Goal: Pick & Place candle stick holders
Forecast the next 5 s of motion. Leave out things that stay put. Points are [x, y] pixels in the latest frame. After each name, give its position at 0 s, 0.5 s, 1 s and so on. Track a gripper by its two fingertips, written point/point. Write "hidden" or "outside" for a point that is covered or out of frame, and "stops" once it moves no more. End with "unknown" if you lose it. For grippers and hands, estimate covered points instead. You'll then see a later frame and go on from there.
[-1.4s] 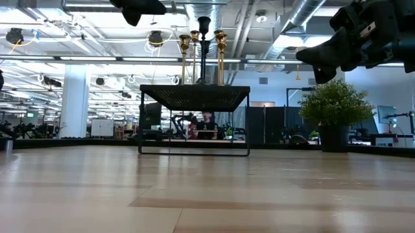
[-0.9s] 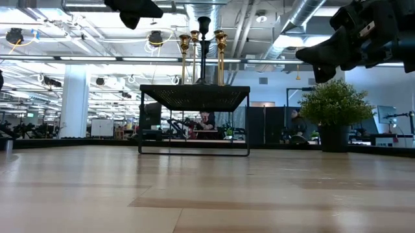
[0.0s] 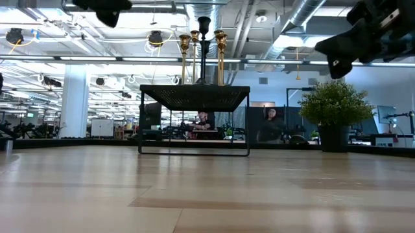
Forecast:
robot's left gripper: [132, 5]/[132, 5] [108, 5]/[108, 5] outside outside outside [78, 7]/[77, 7] [76, 56]/[75, 56] stops
robot's right gripper: [313, 49]/[313, 49] [332, 41]/[332, 41] [332, 50]/[332, 50] [333, 61]/[333, 61] stops

